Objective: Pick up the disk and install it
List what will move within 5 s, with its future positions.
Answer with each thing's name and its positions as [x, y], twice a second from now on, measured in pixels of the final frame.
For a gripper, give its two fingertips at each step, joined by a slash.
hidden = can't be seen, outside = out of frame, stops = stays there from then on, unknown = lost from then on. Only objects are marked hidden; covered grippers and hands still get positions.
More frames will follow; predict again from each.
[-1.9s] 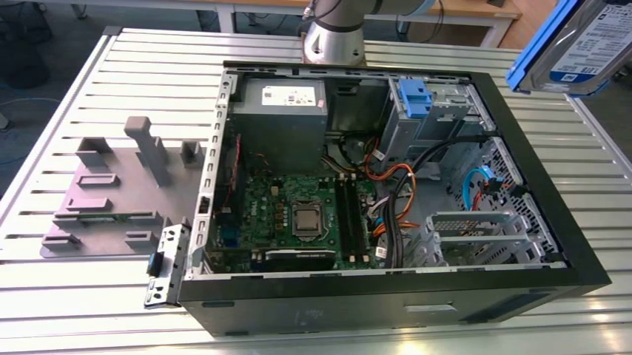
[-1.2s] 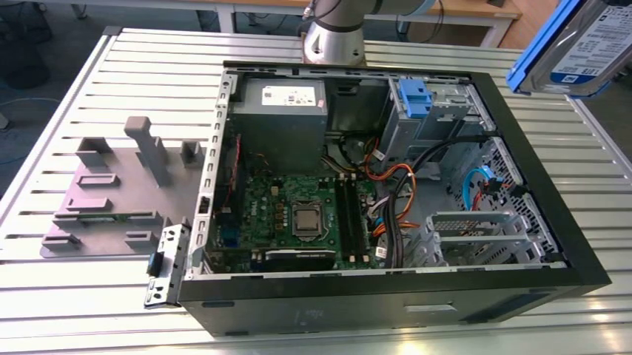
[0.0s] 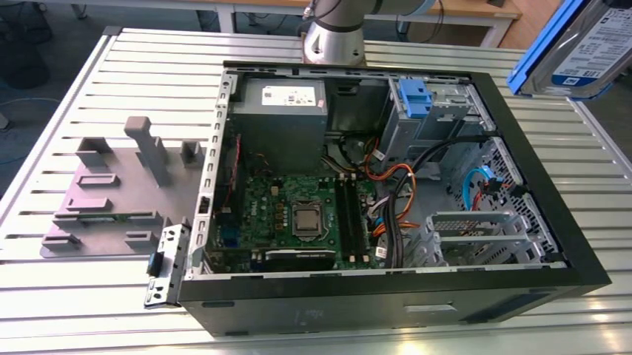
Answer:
gripper: outside outside/[612, 0] outside/[612, 1] outside/[613, 2] outside/[614, 3] outside/[615, 4] outside/[616, 6] outside/[617, 8] outside/[618, 9] stops

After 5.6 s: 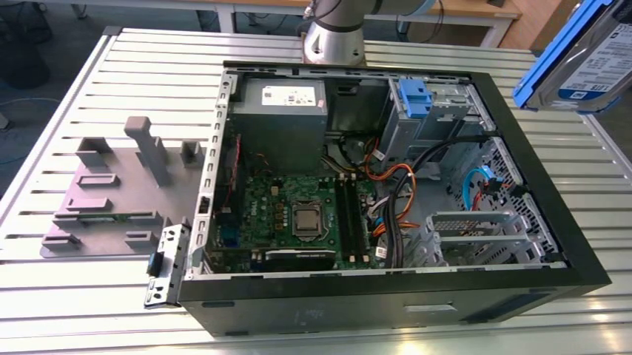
gripper: outside/[622, 14] outside/[623, 15] outside/[623, 16] [605, 0]/[624, 17] [607, 2]/[626, 18] [608, 4]/[627, 20] [609, 4]/[628, 21] [609, 5]/[629, 22] [611, 7]/[630, 24] stops

